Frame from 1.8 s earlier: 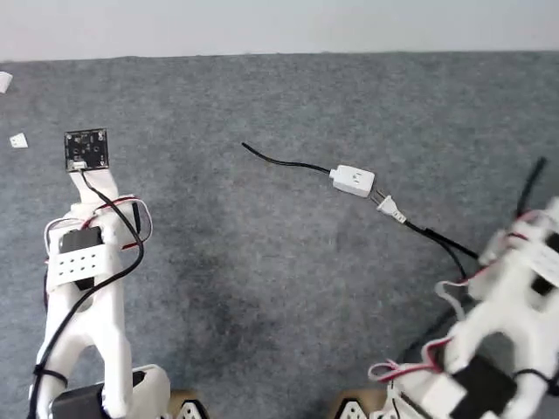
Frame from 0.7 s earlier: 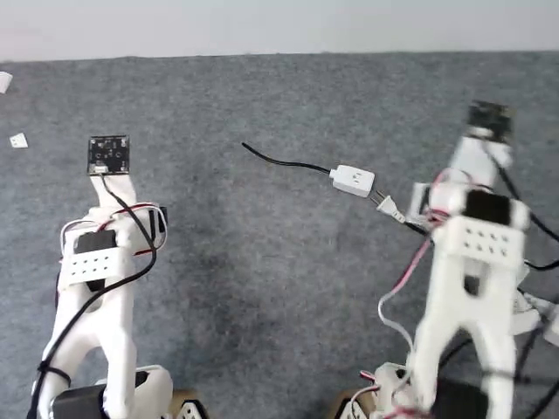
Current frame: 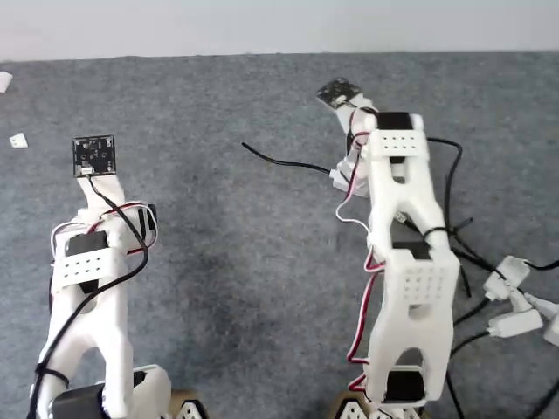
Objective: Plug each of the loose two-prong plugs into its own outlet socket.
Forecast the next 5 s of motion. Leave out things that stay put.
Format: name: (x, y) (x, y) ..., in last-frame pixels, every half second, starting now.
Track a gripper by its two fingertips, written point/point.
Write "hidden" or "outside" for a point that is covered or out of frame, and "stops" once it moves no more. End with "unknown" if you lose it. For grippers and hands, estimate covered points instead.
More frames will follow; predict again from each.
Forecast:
white outlet socket with black cord: (352, 181) (351, 168) (348, 183) (339, 166) (340, 161) (332, 209) (322, 246) (321, 251) (321, 252) (318, 254) (313, 256)
right gripper: (353, 191)/(368, 169) (349, 181)/(360, 161) (346, 192)/(357, 175) (337, 176)/(350, 161) (334, 167)/(350, 158) (322, 212)/(341, 206) (312, 248)/(332, 243) (327, 247)/(350, 242) (326, 249)/(349, 244) (330, 248)/(352, 244) (349, 242)/(372, 240)

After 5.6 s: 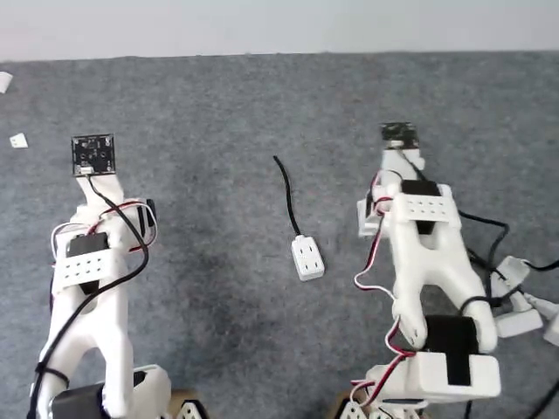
white two-prong plug with black cord: hidden hidden (389, 207) (392, 207) (394, 208) (394, 208) (394, 208) (393, 208) (393, 215) (395, 237) (399, 278)
right gripper: (372, 236)/(396, 234) (380, 232)/(404, 230) (391, 223)/(414, 219) (389, 218)/(411, 213) (399, 245)/(421, 243) (416, 292)/(437, 294) (422, 305)/(441, 308) (425, 302)/(437, 305) (431, 292)/(438, 294) (435, 268)/(442, 270) (439, 236)/(446, 237)

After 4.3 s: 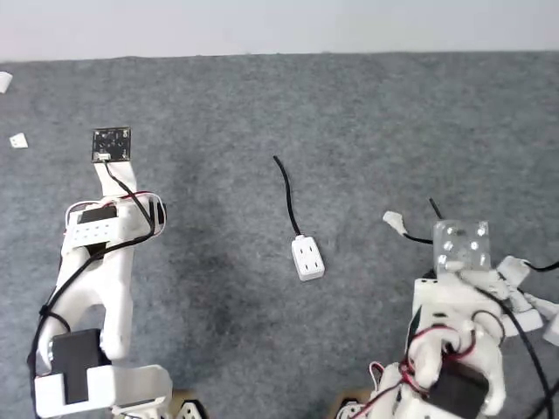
white two-prong plug with black cord: (393, 221) (397, 262) (399, 280) (399, 272) (393, 262) stops
left gripper: (133, 227)/(150, 226) (133, 227)/(150, 226) (133, 227)/(150, 226) (133, 227)/(150, 226) (133, 227)/(150, 226) (133, 227)/(150, 226) (122, 230)/(140, 228) (114, 232)/(131, 230) stops
right gripper: (434, 281)/(441, 283) (438, 249)/(444, 250) (432, 222)/(443, 221) (423, 200)/(442, 198) (443, 179)/(466, 184) (414, 218)/(437, 228) (399, 242)/(423, 249) (386, 262)/(410, 268) (383, 258)/(406, 264) (383, 252)/(403, 256) (384, 250)/(399, 251)

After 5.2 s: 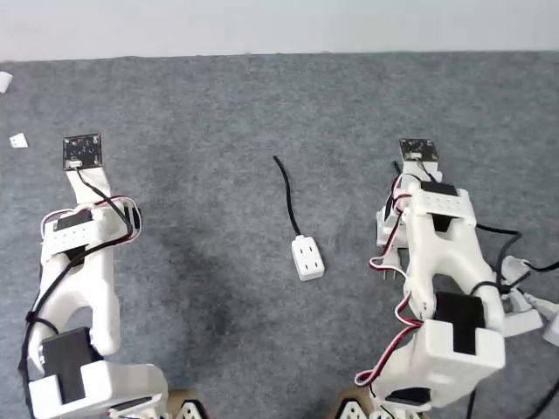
white two-prong plug with black cord: (390, 260) (386, 242) hidden hidden (279, 286) (283, 287) (285, 291) stops
left gripper: (113, 232)/(130, 230) (120, 233)/(137, 230) (132, 236)/(148, 239) (127, 234)/(143, 237) (96, 224)/(114, 222) stops
right gripper: (384, 250)/(398, 250) (379, 232)/(393, 230) (314, 260)/(326, 254) (272, 278)/(283, 269) (266, 282)/(277, 273) (271, 283)/(281, 274) (273, 286)/(283, 278) stops

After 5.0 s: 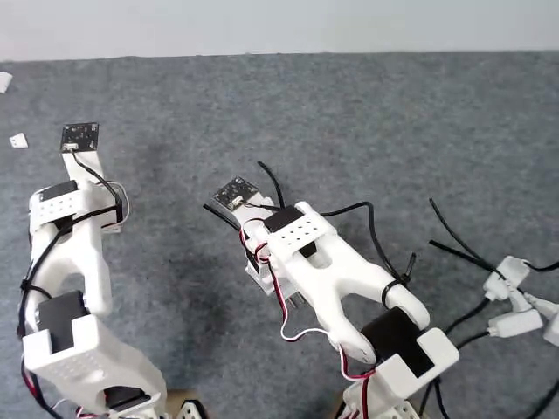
white two-prong plug with black cord: (288, 290) hidden hidden hidden hidden hidden hidden hidden hidden (311, 247) (309, 249)
left gripper: (96, 224)/(114, 222) (106, 225)/(123, 223) (116, 225)/(133, 225) (126, 225)/(143, 227) (137, 239)/(153, 244) (148, 253)/(162, 261) (160, 266)/(172, 278) (155, 262)/(169, 271) (151, 259)/(167, 266) stops
right gripper: (276, 286)/(286, 278) (280, 279)/(290, 270) (283, 272)/(294, 263) (286, 264)/(298, 256) (279, 273)/(290, 264) (271, 281)/(282, 271) (264, 289)/(274, 279) (289, 265)/(300, 257) (308, 244)/(321, 237) (307, 249)/(320, 242) (305, 251)/(317, 244)

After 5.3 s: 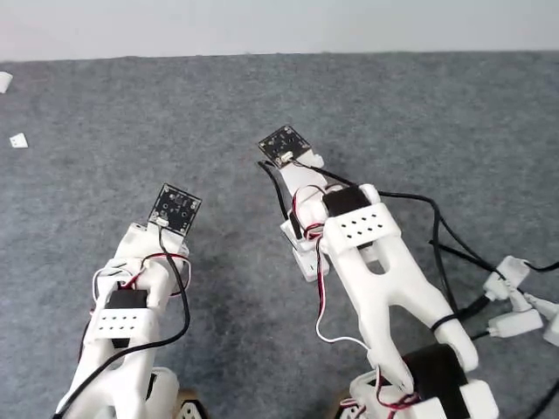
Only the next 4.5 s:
white outlet socket with black cord: (309, 259) (309, 260) (309, 265) (301, 271) (313, 272) (346, 264) hidden hidden hidden (548, 321)
white two-prong plug with black cord: (308, 251) (309, 257) (310, 264) (299, 271) (309, 275) (342, 265) hidden hidden hidden (535, 307)
left gripper: (149, 259)/(165, 266) (149, 259)/(165, 266) (149, 259)/(165, 266) (149, 259)/(165, 266) (149, 259)/(165, 266) (149, 258)/(165, 265) (148, 257)/(164, 263) (145, 263)/(160, 268) (141, 274)/(155, 278) (136, 285)/(150, 287)
right gripper: (304, 252)/(316, 245) (304, 259)/(316, 252) (304, 267)/(316, 259) (293, 274)/(305, 266) (303, 278)/(315, 270) (377, 277)/(390, 276) (480, 301)/(492, 312) (498, 316)/(510, 329) (460, 324)/(473, 332) (422, 332)/(436, 336)

